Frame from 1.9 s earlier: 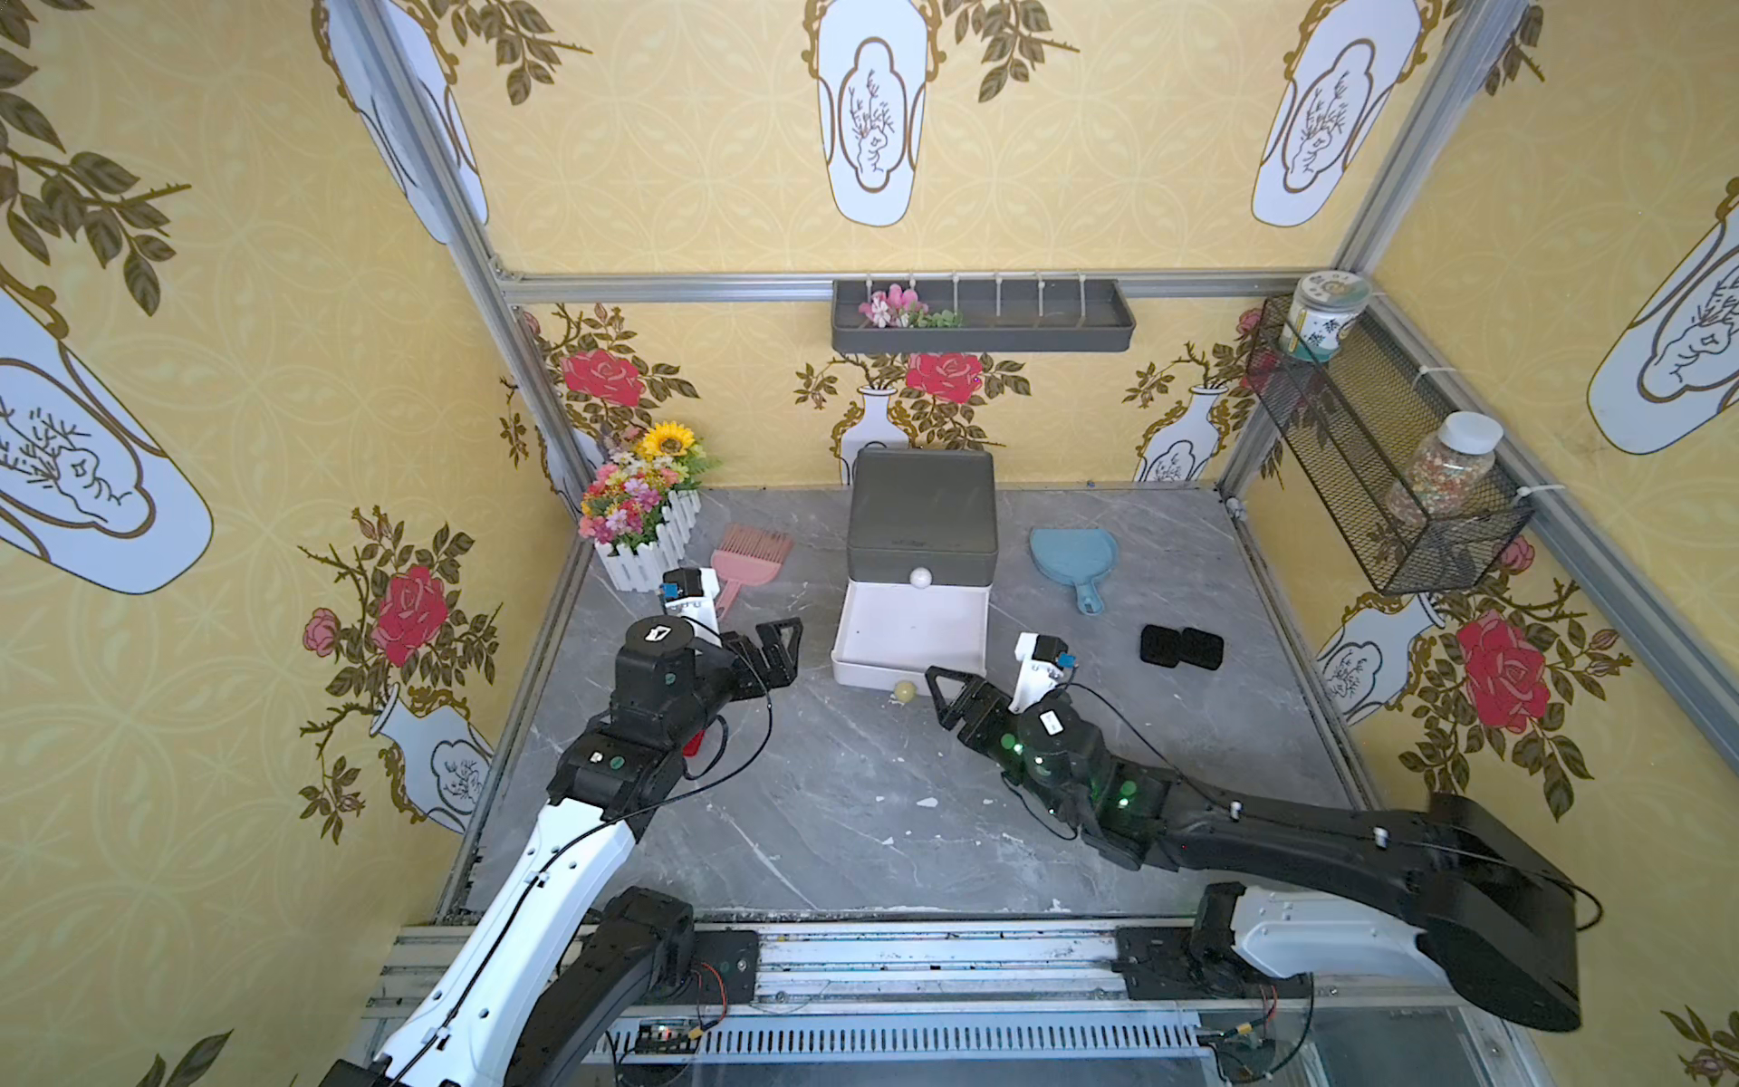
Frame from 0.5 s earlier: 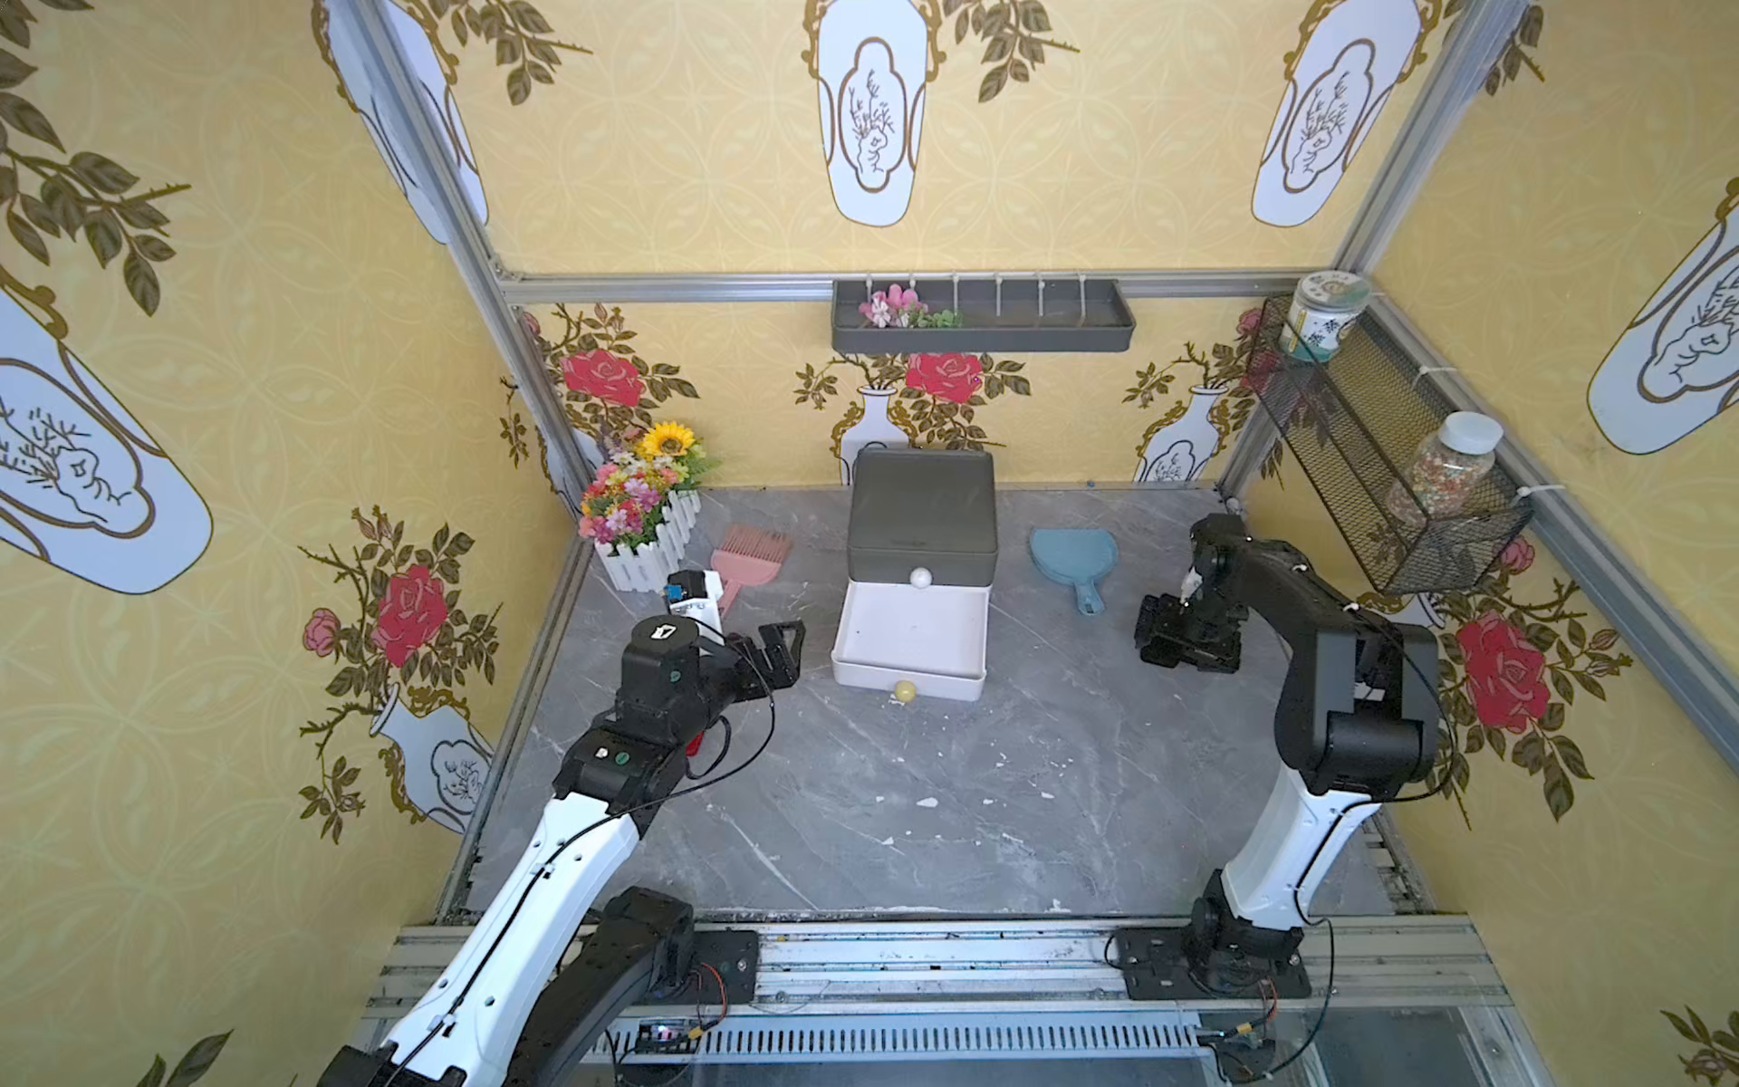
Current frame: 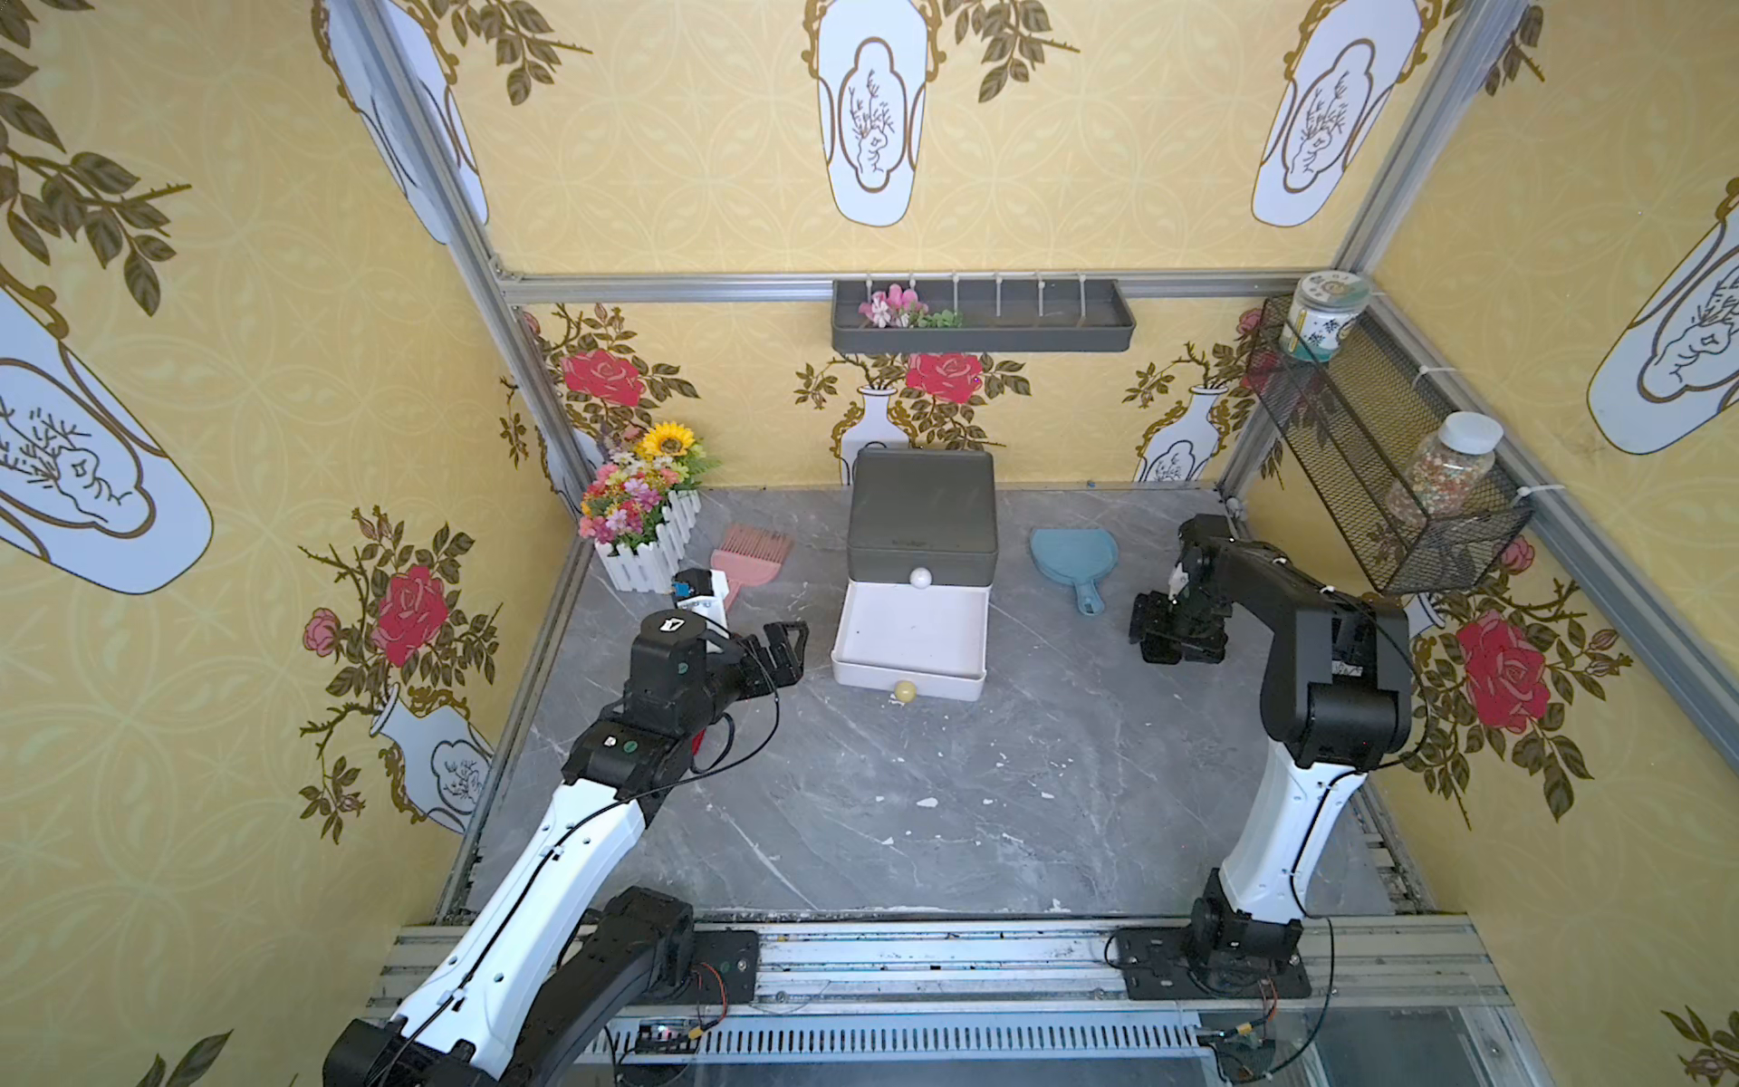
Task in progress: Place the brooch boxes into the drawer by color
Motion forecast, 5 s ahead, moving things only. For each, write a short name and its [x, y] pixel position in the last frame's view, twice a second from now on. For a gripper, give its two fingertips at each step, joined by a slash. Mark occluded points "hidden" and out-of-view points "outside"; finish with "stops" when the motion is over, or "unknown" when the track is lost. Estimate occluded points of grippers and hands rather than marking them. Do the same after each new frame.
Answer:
black brooch box: [1160, 644] [1130, 639] [1057, 624] [908, 629] [862, 635] stops
robot's right gripper: [1132, 640]/[1184, 656] [1115, 640]/[1146, 646] [1068, 606]/[1105, 608] [893, 632]/[926, 614] [846, 643]/[879, 625] [856, 640]/[890, 625] [857, 647]/[898, 629] [858, 624]/[911, 603] [978, 583]/[1042, 577] [1155, 604]/[1221, 631] [1176, 608]/[1236, 639]

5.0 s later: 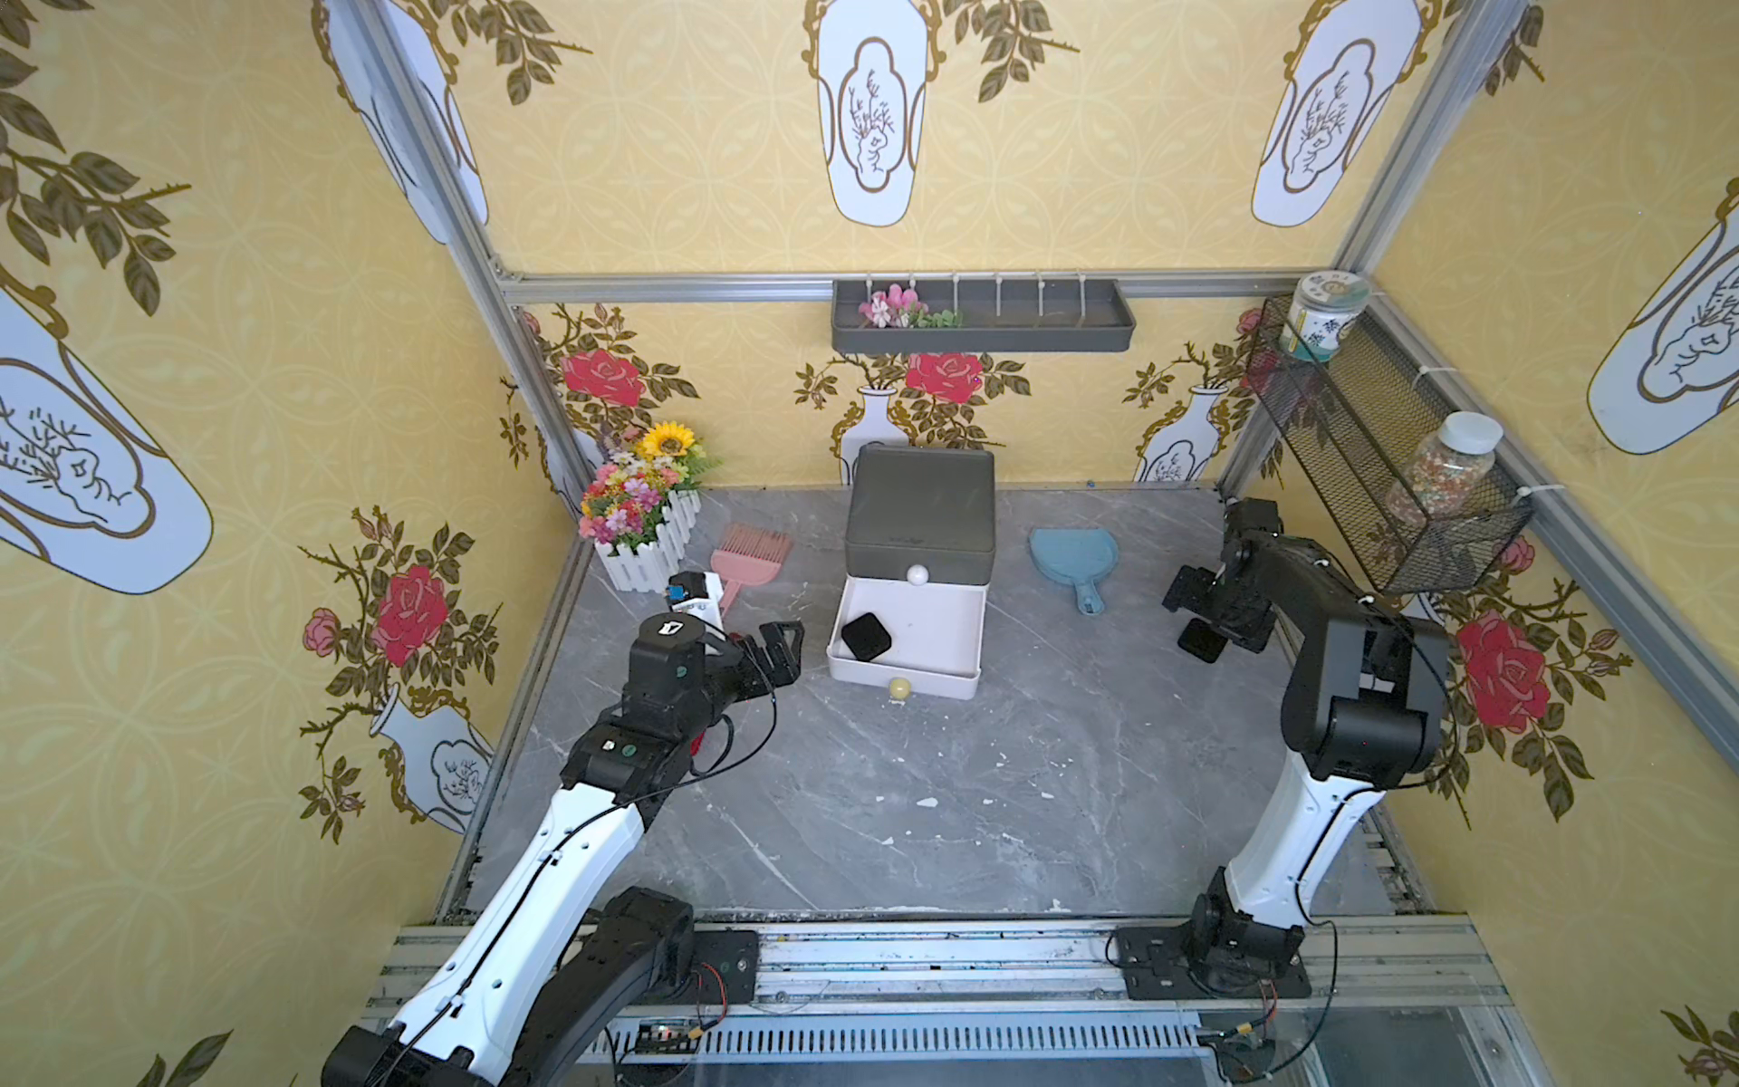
black brooch box: [1201, 639] [1201, 639] [1193, 636] [1114, 595] [984, 595] [928, 630] stops
robot's right gripper: [1175, 608]/[1234, 639] [1173, 618]/[1222, 644] [1175, 626]/[1212, 645] [1098, 592]/[1139, 603] [968, 589]/[1008, 585] [911, 635]/[951, 627] [904, 625]/[944, 617] [898, 627]/[950, 617] [902, 652]/[957, 640] [925, 716]/[959, 720] [910, 697]/[924, 701]

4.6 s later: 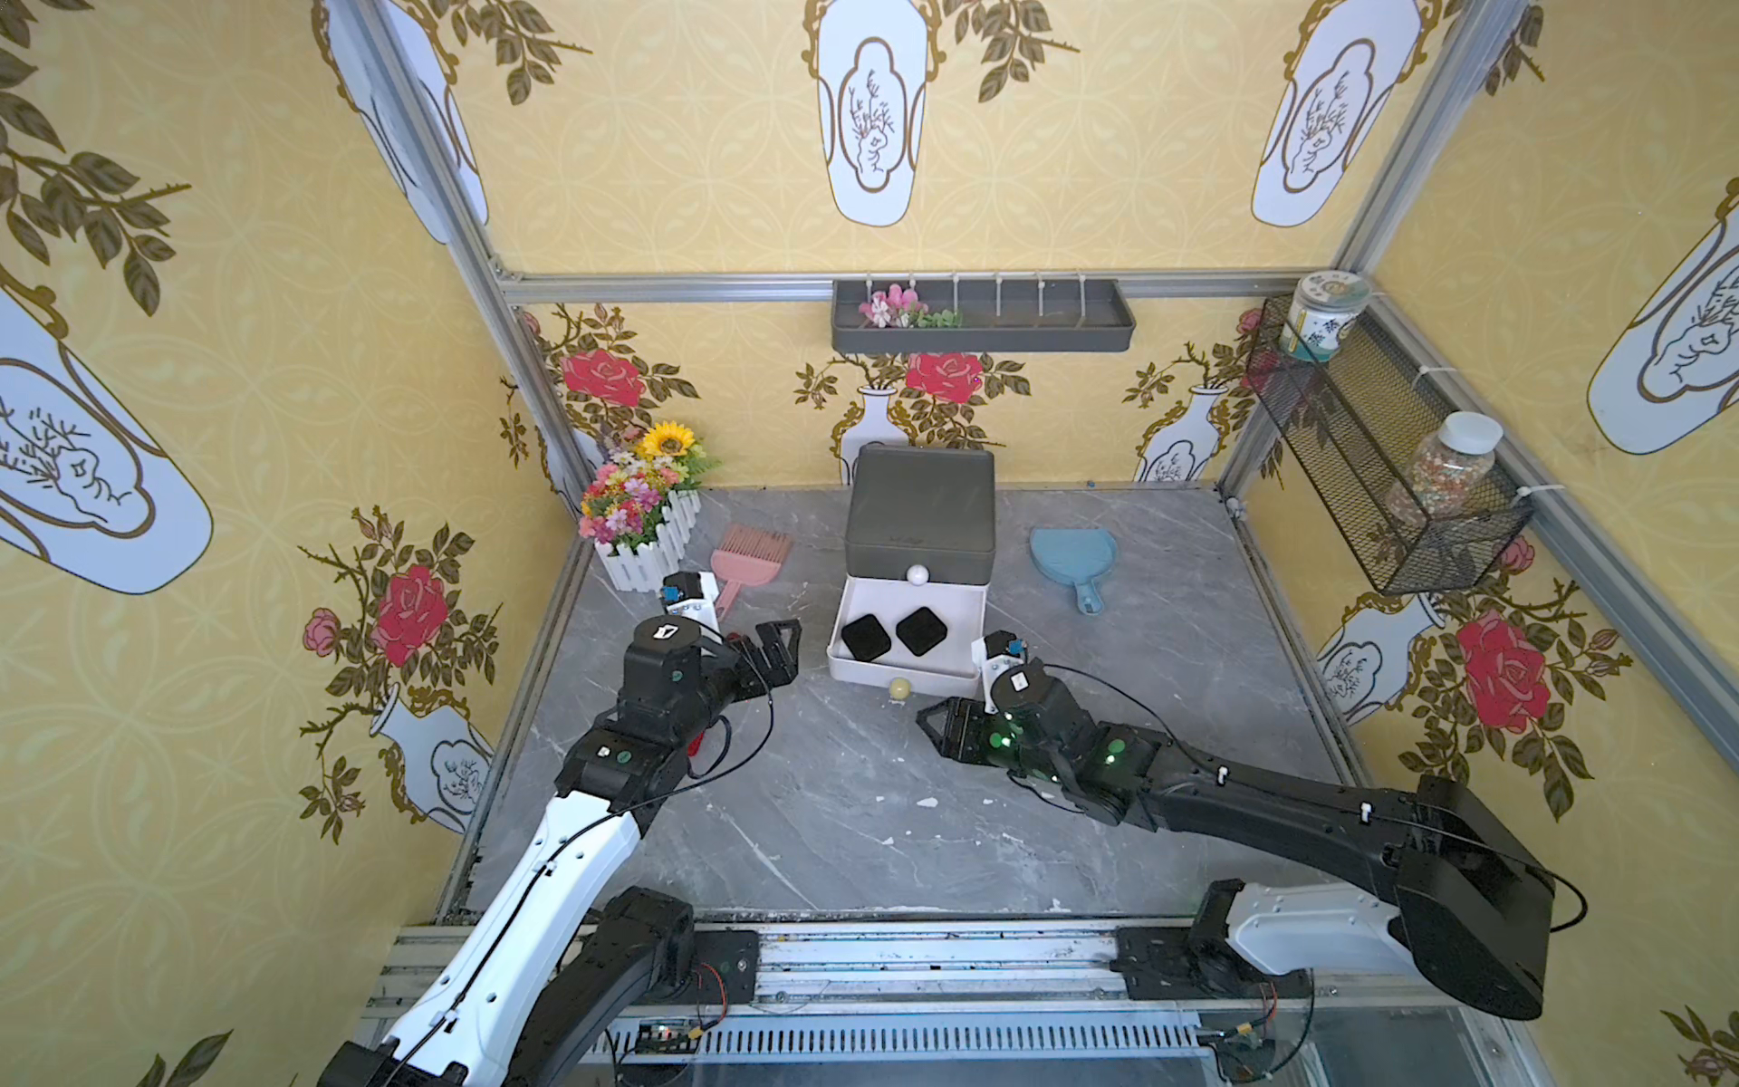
black brooch box: [867, 636] [867, 636] [867, 636] [875, 614] [875, 598] [875, 595] [875, 595] hidden hidden hidden hidden
black brooch box: [921, 630] [921, 630] [921, 630] [929, 606] [927, 592] [927, 590] [927, 590] hidden hidden hidden hidden
white drawer with yellow knob: [908, 636] [908, 636] [908, 636] [916, 614] [916, 598] [916, 595] [917, 590] [919, 579] stops
robot's right gripper: [919, 716]/[947, 721] [913, 699]/[923, 703] [932, 688]/[934, 688] [946, 650]/[947, 651] [946, 635]/[948, 636] [967, 644]/[979, 649] [972, 634]/[974, 635] [973, 611]/[974, 612] [976, 619]/[990, 631] [931, 667]/[947, 685] [928, 652]/[938, 670]

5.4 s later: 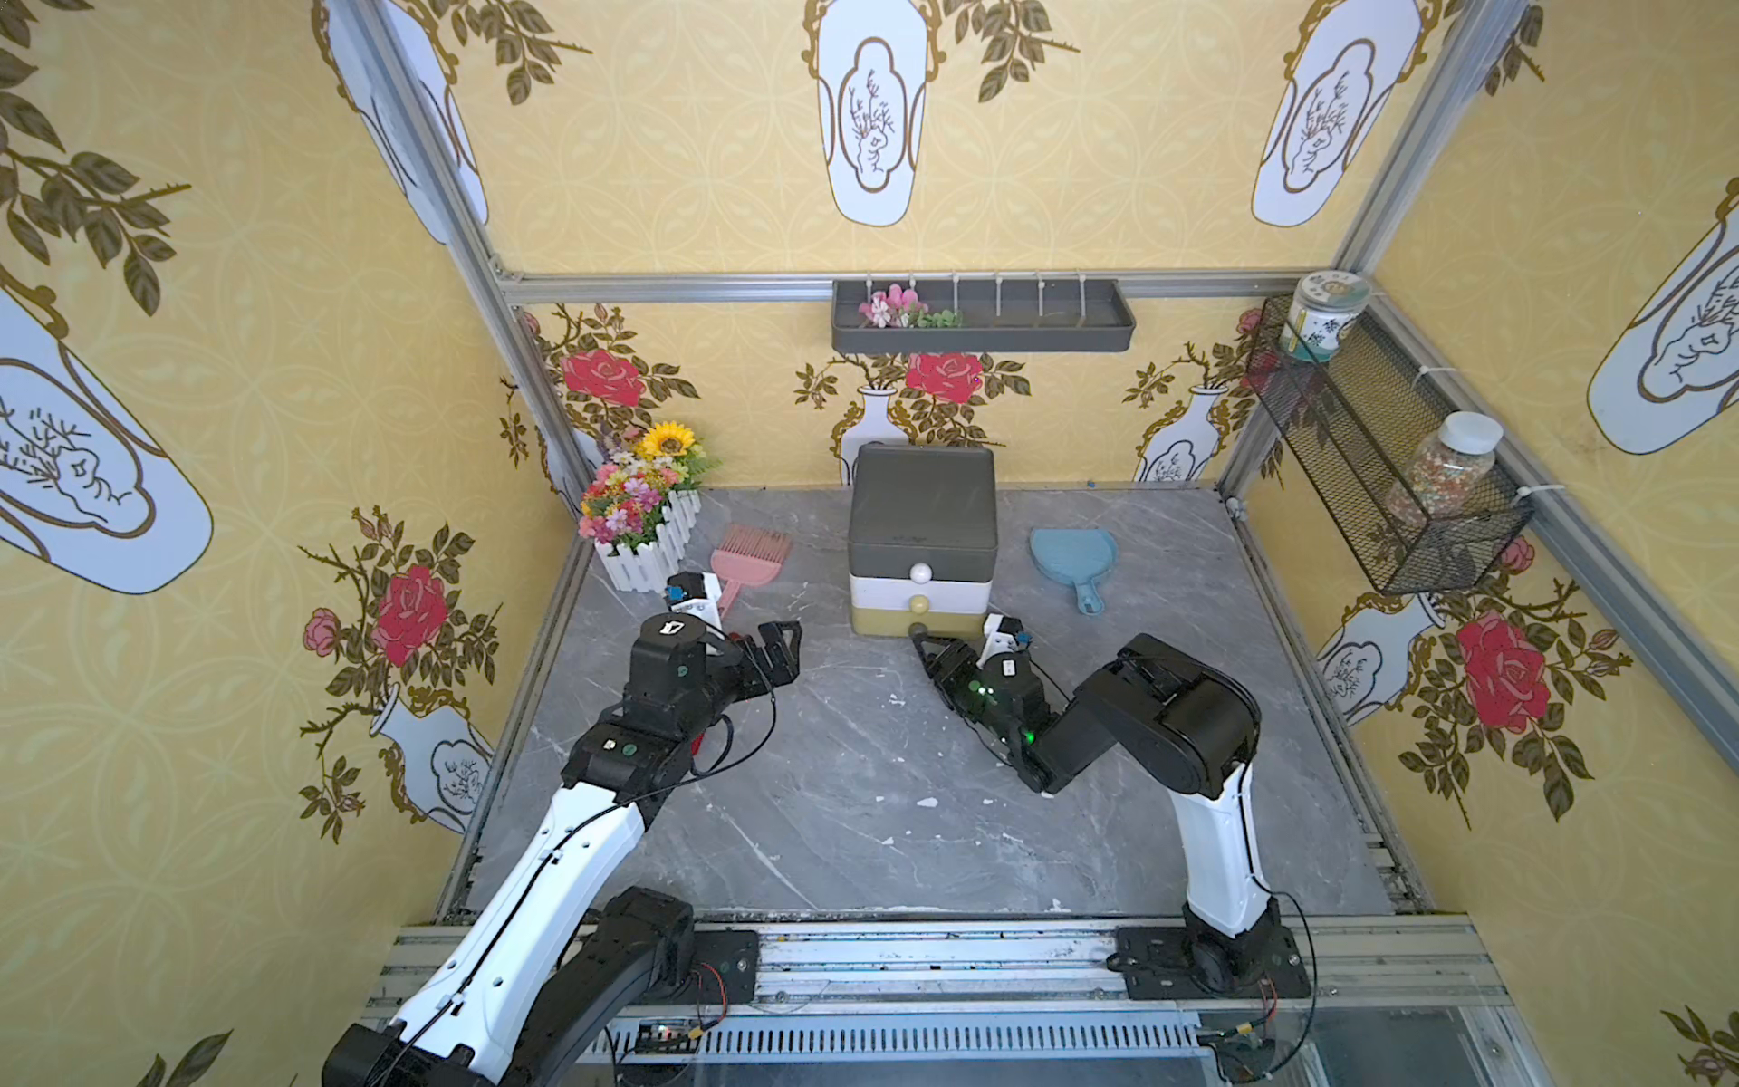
yellow drawer with grey knob: [918, 601] [918, 601] [918, 601] [917, 601] [916, 601] [916, 605] [918, 627] [916, 646] stops
robot's left gripper: [737, 645]/[799, 627] [738, 645]/[799, 627] [738, 645]/[800, 627] [738, 645]/[800, 627] [739, 646]/[800, 628] [739, 645]/[800, 628] [739, 645]/[800, 628] [739, 646]/[800, 629] [739, 646]/[800, 628] [728, 646]/[791, 625] [642, 666]/[700, 620]
robot's right gripper: [916, 638]/[927, 656] [911, 632]/[922, 651] [914, 628]/[923, 645] [914, 621]/[922, 638] [911, 624]/[918, 639] [914, 631]/[918, 643] [917, 662]/[921, 672] [909, 691]/[914, 703] [913, 699]/[919, 711] [911, 692]/[921, 715] [921, 700]/[941, 721]

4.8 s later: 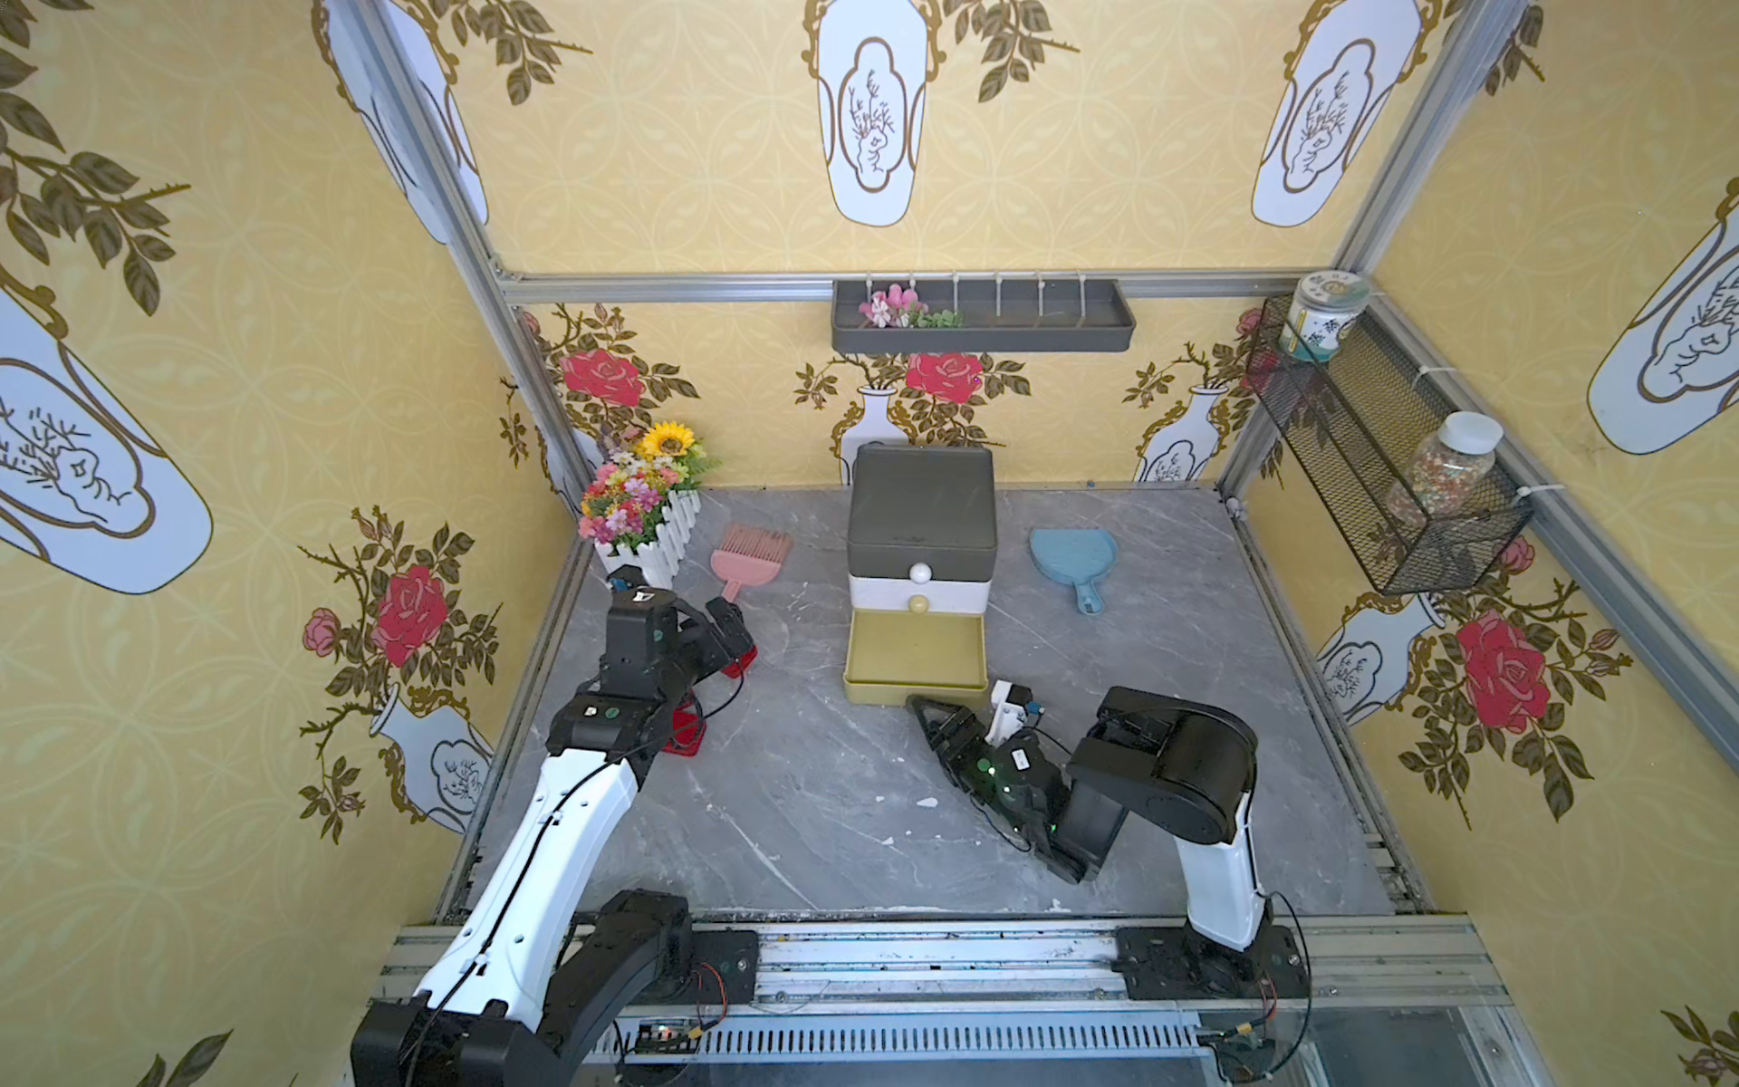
red brooch box: [674, 696] [674, 696] [675, 695] [677, 694] [678, 693] [692, 666] [826, 620] [888, 621] [886, 653] stops
robot's left gripper: [677, 647]/[738, 610] [645, 690]/[701, 642] [629, 708]/[681, 660] [646, 710]/[692, 668] [655, 705]/[691, 673] [665, 684]/[695, 660] [812, 593]/[848, 580] [876, 619]/[913, 613] [866, 646]/[904, 640] [865, 667]/[902, 662] [866, 649]/[903, 645]
robot's right gripper: [917, 702]/[931, 726] [888, 647]/[930, 656] [899, 663]/[960, 654] [924, 655]/[985, 650] [928, 659]/[989, 655] [935, 660]/[996, 657] [986, 641]/[1050, 644] [1018, 655]/[1085, 659] stops

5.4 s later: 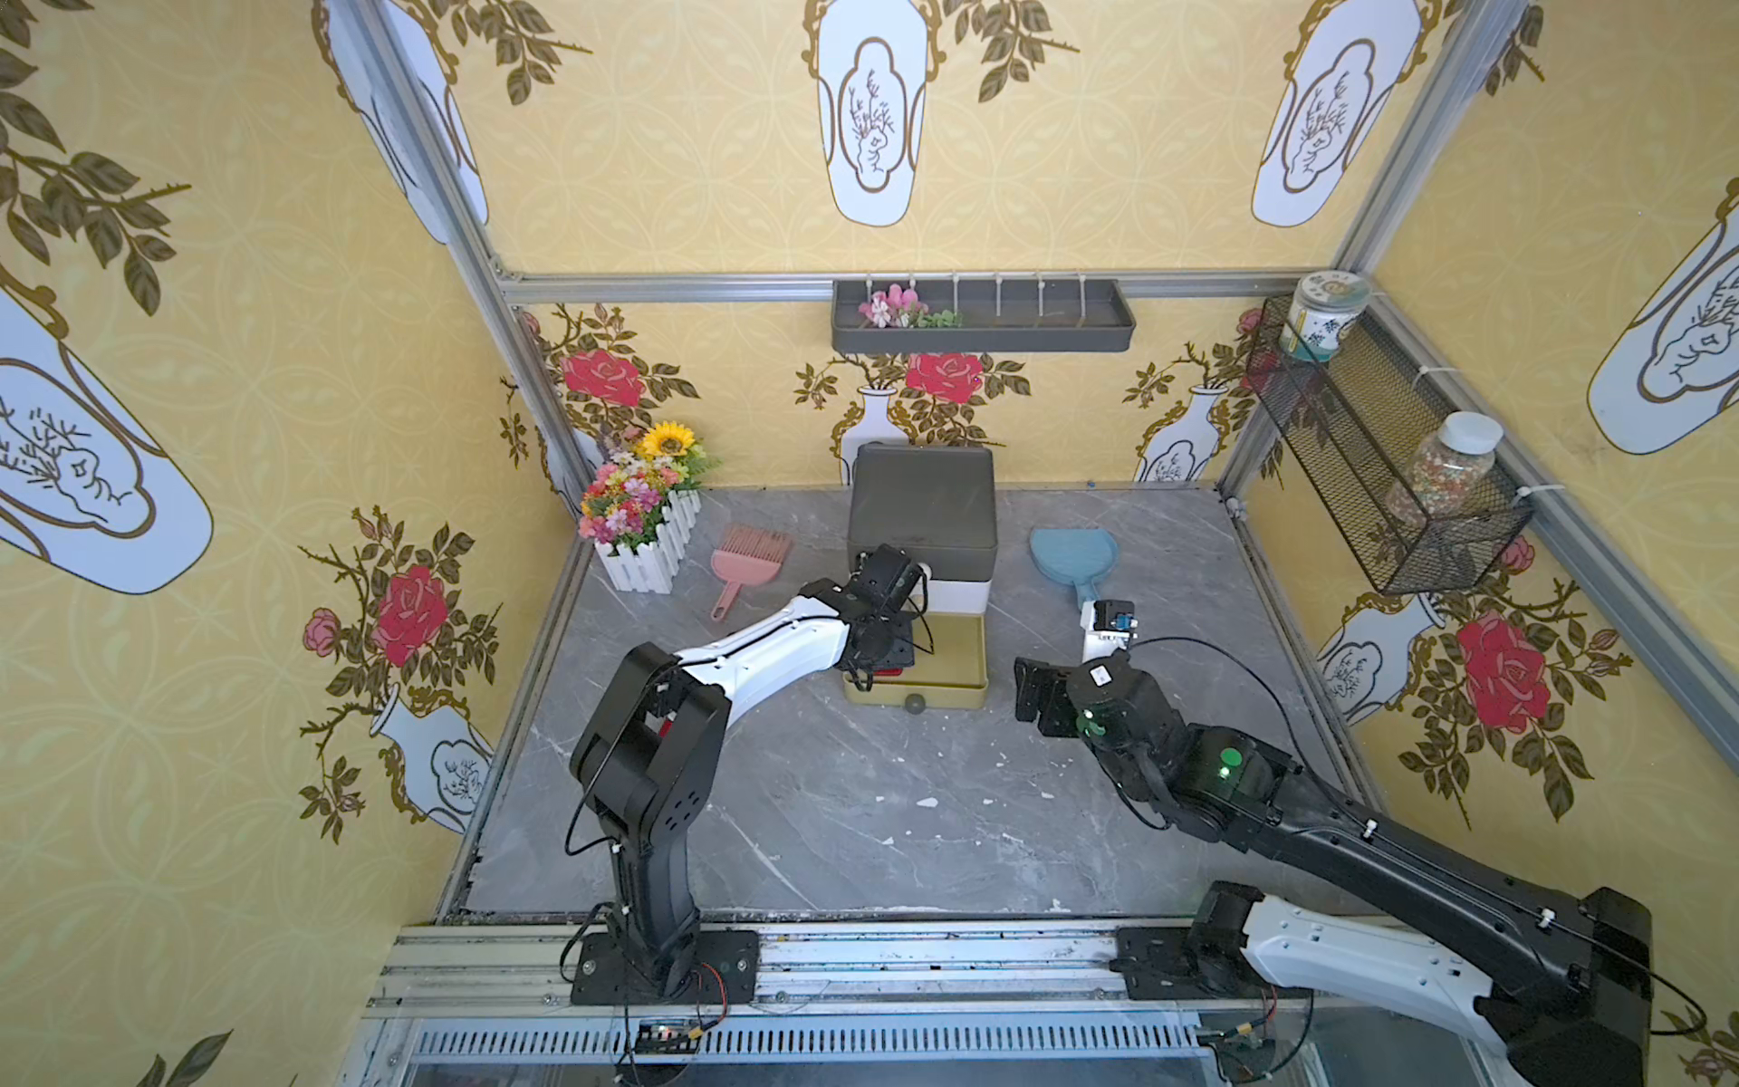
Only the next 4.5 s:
red brooch box: [682, 734] [682, 734] [682, 734] [682, 734] [682, 734] [682, 734] [686, 731] [702, 717] [779, 665] [874, 648]
robot's left gripper: [864, 651]/[901, 648] [858, 657]/[901, 654] [858, 625]/[906, 620] [742, 658]/[793, 638] [667, 714]/[723, 695] [652, 733]/[713, 719] [655, 738]/[713, 725] [670, 728]/[719, 713] [760, 647]/[809, 635] [859, 641]/[905, 629]
robot's right gripper: [1017, 663]/[1085, 668] [1016, 664]/[1084, 669] [1007, 664]/[1075, 668] [991, 671]/[1059, 670] [983, 679]/[1050, 677] [992, 681]/[1060, 681] [990, 676]/[1058, 676] [989, 669]/[1056, 670] [992, 663]/[1060, 664] [1008, 663]/[1078, 665]

